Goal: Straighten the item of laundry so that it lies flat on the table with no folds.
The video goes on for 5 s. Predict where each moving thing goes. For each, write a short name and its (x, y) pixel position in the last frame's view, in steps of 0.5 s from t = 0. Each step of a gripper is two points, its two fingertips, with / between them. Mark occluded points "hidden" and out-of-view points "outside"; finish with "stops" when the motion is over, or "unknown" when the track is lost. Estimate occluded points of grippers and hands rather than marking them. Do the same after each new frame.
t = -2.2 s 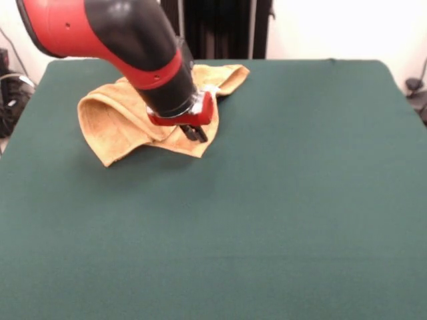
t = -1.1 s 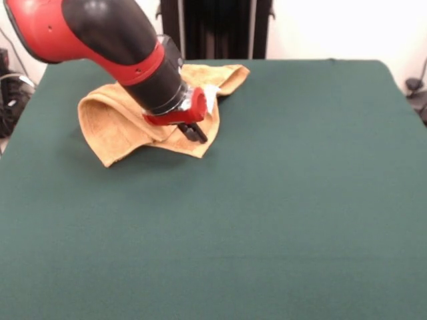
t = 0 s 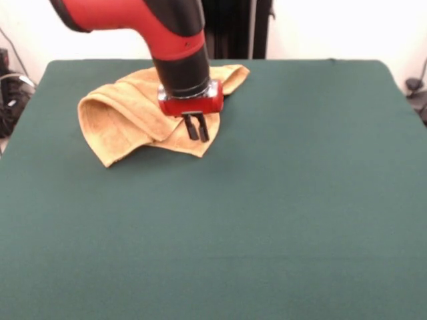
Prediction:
orange towel: (157, 111) (156, 109) (154, 103) (153, 101) (151, 100) (143, 95) stops
gripper: (201, 139)/(200, 139) (202, 132)/(200, 133) (207, 102)/(202, 103) (210, 101)/(202, 102) (208, 98)/(197, 100) (176, 71)/(163, 72) (179, 63)/(160, 65) (189, 73)/(170, 76) (185, 85)/(166, 87) stops

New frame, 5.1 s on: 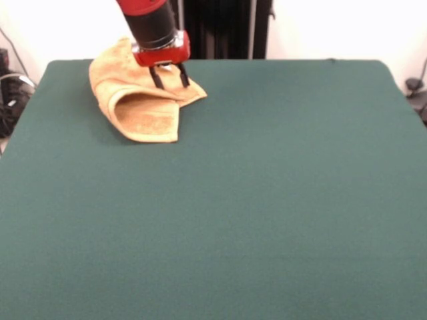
gripper: (184, 85)/(166, 88) (173, 80)/(154, 83) (157, 78)/(138, 79) (166, 95)/(147, 97) (167, 98)/(148, 99) (167, 98)/(148, 99) (167, 98)/(148, 99) (167, 99)/(148, 100) (167, 99)/(148, 100) (167, 99)/(148, 100) (151, 100)/(151, 100)

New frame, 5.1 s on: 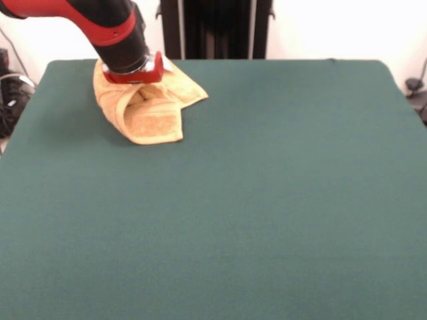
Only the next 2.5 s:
gripper: (151, 100)/(150, 100) (151, 100)/(151, 100) (151, 99)/(151, 99) (152, 99)/(151, 99) (167, 98)/(148, 99) (167, 98)/(148, 99)

